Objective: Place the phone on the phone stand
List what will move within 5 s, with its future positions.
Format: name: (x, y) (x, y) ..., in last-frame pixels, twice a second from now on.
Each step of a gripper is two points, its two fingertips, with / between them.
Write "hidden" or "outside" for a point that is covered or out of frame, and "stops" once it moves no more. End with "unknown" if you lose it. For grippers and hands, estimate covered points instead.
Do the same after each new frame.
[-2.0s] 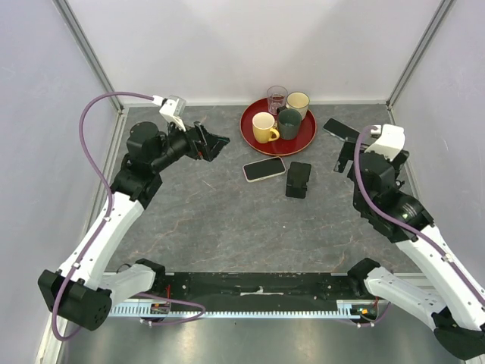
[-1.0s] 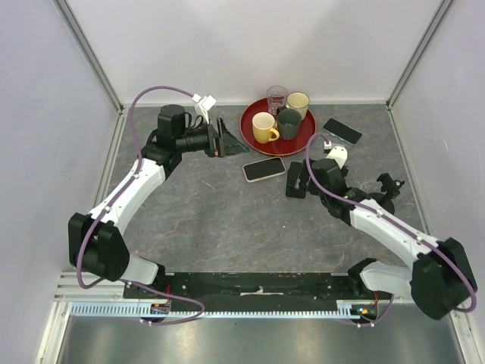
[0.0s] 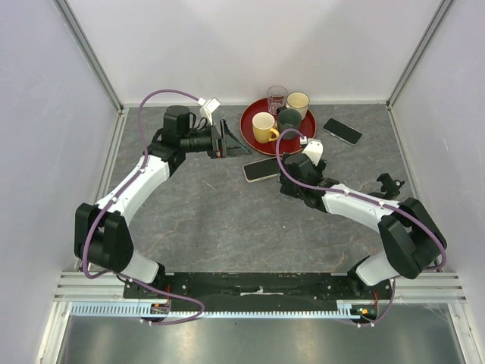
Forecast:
black folding phone stand: (293, 178) (293, 178) (293, 178) (297, 182) (280, 195) (244, 217) stops
robot's left gripper: (241, 153)/(250, 152) (242, 155)/(251, 153) (242, 155)/(251, 153) (242, 155)/(251, 153) (242, 156)/(251, 154) (242, 155)/(251, 154) (238, 153)/(250, 152) (212, 183)/(234, 180) (220, 227)/(246, 220) (229, 224)/(253, 212) (231, 221)/(255, 209)
robot's right gripper: (285, 171)/(309, 175) (284, 166)/(307, 172) (288, 163)/(309, 174) (298, 168)/(316, 177) (276, 183)/(295, 183) (238, 208)/(258, 204) (232, 207)/(257, 199) (288, 198)/(313, 198) (298, 199)/(323, 201) stops

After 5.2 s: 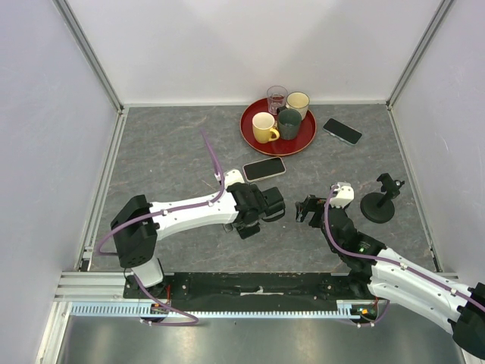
black folding phone stand: (245, 219) (245, 219) (245, 219) (236, 211) (218, 166) (202, 114) (201, 120) stops
robot's left gripper: (231, 221)/(254, 209) (232, 218)/(253, 207) (234, 216)/(252, 206) (229, 210)/(248, 204) (200, 158)/(218, 156) (193, 104)/(210, 105) (193, 115)/(210, 115) (185, 119)/(206, 115) (219, 128)/(228, 125) (238, 160)/(242, 159) (241, 159)/(244, 158)

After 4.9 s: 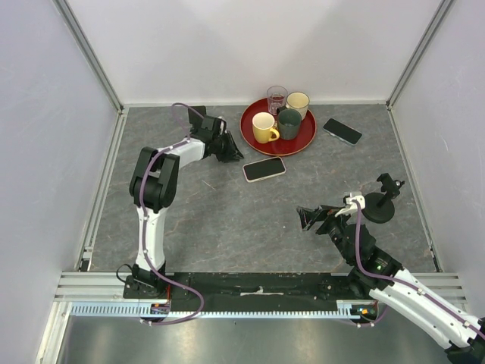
phone in pale pink case: (264, 169) (270, 176) (274, 180) (274, 180) (274, 180) (275, 180) (278, 182) (282, 186) (288, 194) (293, 201) (299, 205)
robot's left gripper: (240, 159)/(243, 158) (252, 183)/(253, 182) (254, 173)/(275, 172) (258, 181)/(278, 188) (261, 181)/(281, 190) (262, 182)/(282, 191) (270, 184)/(283, 190) (273, 190)/(287, 196) (280, 197)/(293, 200) (286, 206)/(299, 207) (288, 209)/(301, 210)
robot's right gripper: (298, 208)/(320, 205) (299, 207)/(320, 205) (298, 208)/(320, 206) (301, 207)/(322, 205) (301, 207)/(322, 206) (300, 208)/(322, 206) (300, 209)/(321, 207) (302, 207)/(324, 208) (304, 194)/(326, 204) (302, 184)/(315, 198) (300, 193)/(301, 194)

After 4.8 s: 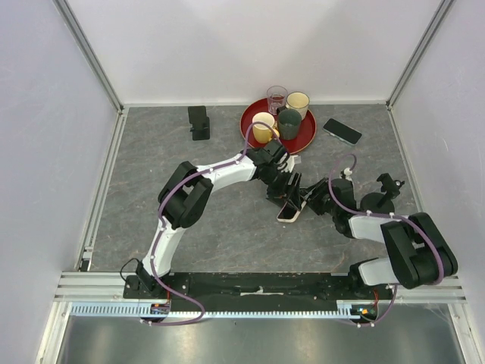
phone in pale pink case: (293, 203) (306, 207) (309, 214) (302, 222) (303, 222) (302, 219) (299, 214) stops
robot's left gripper: (287, 208)/(300, 209) (291, 198)/(303, 201) (300, 192)/(303, 196) (304, 204)/(303, 208) (304, 206)/(304, 206) (304, 204)/(304, 204) (297, 190)/(297, 190) (299, 189)/(298, 196) (303, 196)/(303, 200) stops
robot's right gripper: (299, 192)/(305, 199) (306, 192)/(308, 192) (306, 200)/(307, 198) (298, 208)/(299, 206) (300, 208)/(300, 206) (295, 213)/(301, 201) (295, 210)/(297, 204) (297, 208)/(298, 207) (300, 206)/(301, 205) (299, 206)/(300, 205) (295, 211)/(302, 199)

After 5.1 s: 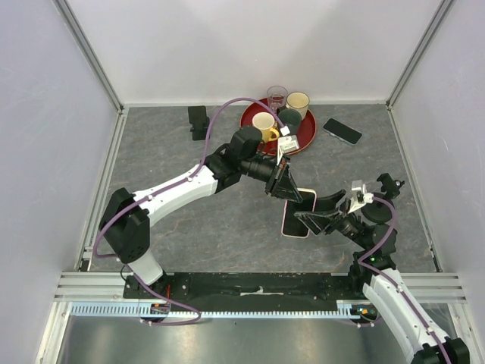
phone in pale pink case: (299, 213) (300, 213) (303, 209) (304, 209) (305, 209) (306, 210) (303, 208) (285, 195) (211, 133) (199, 111) (198, 104)
robot's left gripper: (302, 198)/(302, 200) (303, 199)/(303, 200) (295, 184)/(306, 193) (297, 187)/(317, 198) (302, 186)/(326, 198) (303, 187)/(326, 199) (304, 187)/(326, 198) (276, 174)/(298, 184) (197, 121)/(219, 119) (187, 98)/(207, 98) (186, 92)/(205, 93)
robot's right gripper: (295, 211)/(300, 200) (296, 206)/(296, 206) (302, 202)/(303, 201) (304, 200)/(305, 199) (305, 201)/(305, 200) (305, 202)/(306, 201) (304, 203)/(307, 200) (300, 207)/(310, 194) (300, 206)/(312, 194) stops

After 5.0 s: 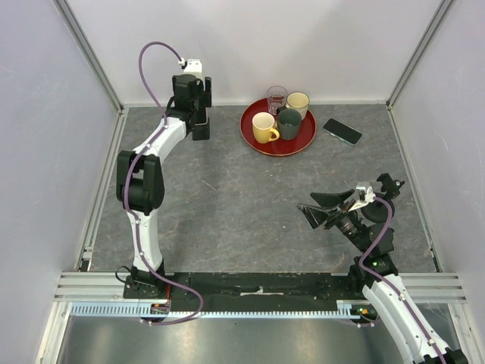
robot's left gripper: (186, 93)/(206, 93) (188, 97)/(207, 98) (187, 97)/(206, 98) (184, 97)/(202, 96) (184, 97)/(202, 96) (184, 97)/(202, 96) (184, 103)/(204, 101) (171, 105)/(192, 97) (208, 153)/(227, 143) (258, 173)/(274, 175) (270, 179)/(282, 181)
robot's right gripper: (299, 203)/(311, 193) (298, 203)/(311, 192) (298, 202)/(311, 192) (298, 202)/(310, 192) (298, 202)/(310, 191) (298, 201)/(310, 191) (298, 201)/(310, 191) (298, 201)/(310, 191) (296, 201)/(309, 194) (297, 204)/(312, 203) (327, 189)/(345, 199)

